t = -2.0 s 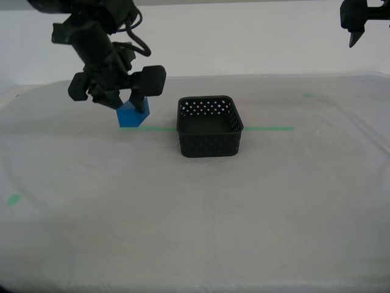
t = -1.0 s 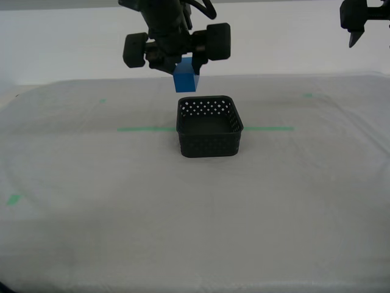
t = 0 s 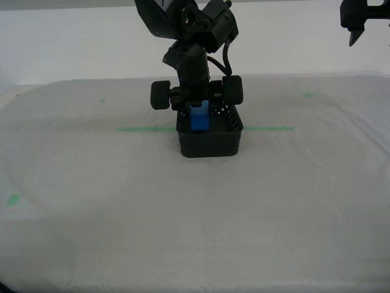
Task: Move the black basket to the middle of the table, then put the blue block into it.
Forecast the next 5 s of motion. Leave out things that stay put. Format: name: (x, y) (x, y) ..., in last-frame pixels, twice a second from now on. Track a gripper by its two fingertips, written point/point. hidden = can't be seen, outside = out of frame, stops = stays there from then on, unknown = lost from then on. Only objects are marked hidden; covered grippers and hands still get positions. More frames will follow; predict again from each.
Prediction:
blue block: (199, 115) (201, 115) (202, 119) (204, 121) stops
left gripper: (190, 115)/(210, 114) (191, 115)/(212, 115) (191, 117)/(213, 116) (189, 117)/(220, 116) (189, 113)/(225, 113) (187, 99)/(224, 99) (181, 87)/(219, 88) (171, 81)/(210, 83) (137, 77)/(177, 78) (112, 66)/(152, 67) (98, 63)/(137, 62)

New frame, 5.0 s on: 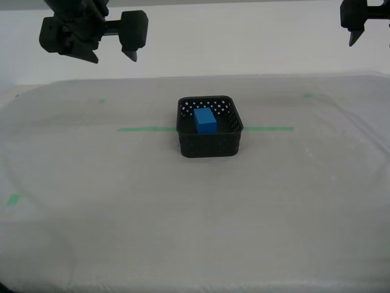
left gripper: (97, 63)/(136, 62) (84, 57)/(120, 55) (83, 56)/(118, 56) stops

